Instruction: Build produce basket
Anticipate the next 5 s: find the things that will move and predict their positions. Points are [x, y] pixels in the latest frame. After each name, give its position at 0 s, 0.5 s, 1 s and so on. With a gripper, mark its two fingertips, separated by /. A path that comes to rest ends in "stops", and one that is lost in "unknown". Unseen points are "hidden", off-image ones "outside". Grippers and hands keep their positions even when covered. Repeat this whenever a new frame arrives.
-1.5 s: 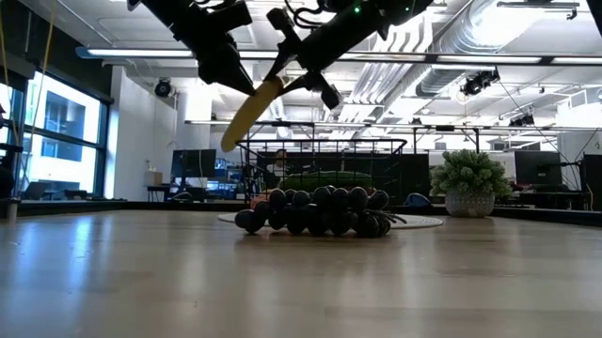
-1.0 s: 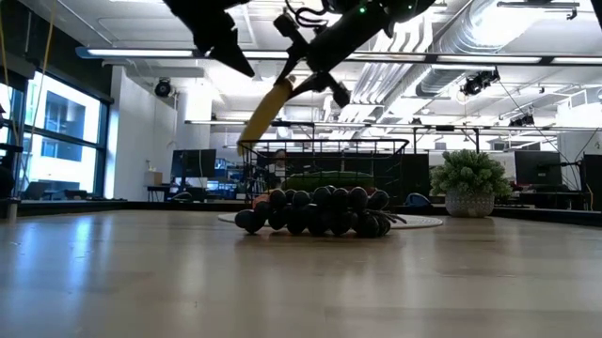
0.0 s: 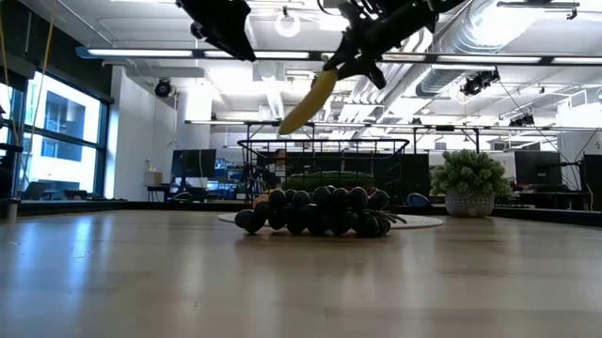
yellow banana: [309, 103] [322, 121] [334, 139] [342, 151] [348, 163] [355, 180] stops
robot's left gripper: [246, 58]/[254, 60] [240, 64]/[251, 64] [240, 64]/[251, 64] [239, 65]/[251, 63] [239, 65]/[251, 63] [238, 65]/[250, 63] [237, 66]/[249, 65] [257, 62]/[264, 49] [262, 45]/[265, 17] [278, 63]/[270, 39] [321, 102]/[317, 84]
robot's right gripper: [323, 70]/[327, 77] [346, 91]/[347, 95] [351, 109]/[351, 113] [360, 124]/[360, 128] [366, 137]/[368, 141] [372, 143]/[374, 147] [373, 118]/[376, 124] [363, 89]/[367, 102] [353, 70]/[360, 88] [353, 56]/[363, 73] [359, 59]/[369, 76]

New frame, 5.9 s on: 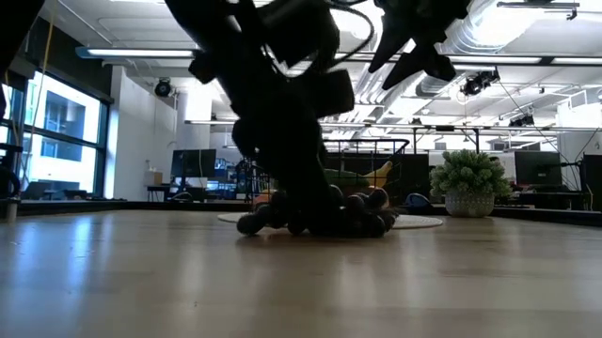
bunch of dark grapes: [319, 212] [298, 202] [300, 163] [303, 115] [296, 75] [289, 97] [287, 121] [286, 146] [292, 167] [299, 180] [299, 180]
robot's left gripper: [339, 212]/[336, 215] [332, 231]/[331, 234] [339, 215]/[339, 215] [348, 119]/[348, 118] [329, 68]/[330, 67] [312, 114]/[312, 113] [298, 144]/[300, 143] [297, 147]/[305, 143] [288, 156]/[304, 146] [285, 135]/[299, 125] [282, 66]/[293, 53]
robot's right gripper: [370, 74]/[382, 88] [370, 74]/[382, 88] [370, 74]/[382, 88] [363, 66]/[376, 80] [367, 45]/[377, 58] [380, 65]/[390, 74] [392, 77]/[402, 81] [396, 81]/[406, 84] [397, 83]/[408, 87] [398, 85]/[408, 89] [380, 71]/[389, 79]

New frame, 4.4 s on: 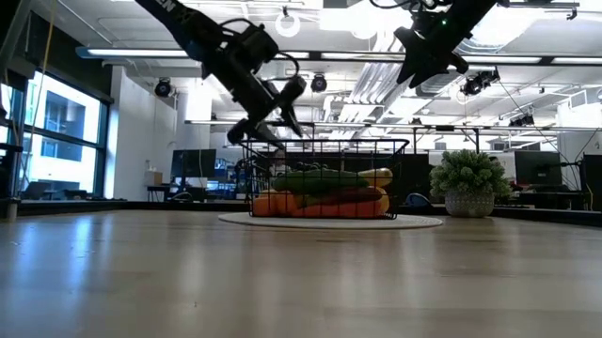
robot's left gripper: [285, 148]/[300, 138] [287, 83]/[298, 69] [251, 53]/[258, 36] [210, 66]/[210, 46] [185, 73]/[178, 49] [169, 69]/[161, 51] [167, 83]/[159, 70] [168, 84]/[161, 71] [168, 61]/[163, 48] [157, 80]/[153, 70] [153, 95]/[145, 89]
robot's right gripper: [397, 83]/[407, 87] [391, 82]/[401, 88] [352, 34]/[359, 47] [345, 12]/[351, 28] outside outside [449, 15]/[446, 36] [466, 50]/[461, 68] [473, 86]/[468, 102] [475, 91]/[469, 105] [475, 91]/[469, 105]

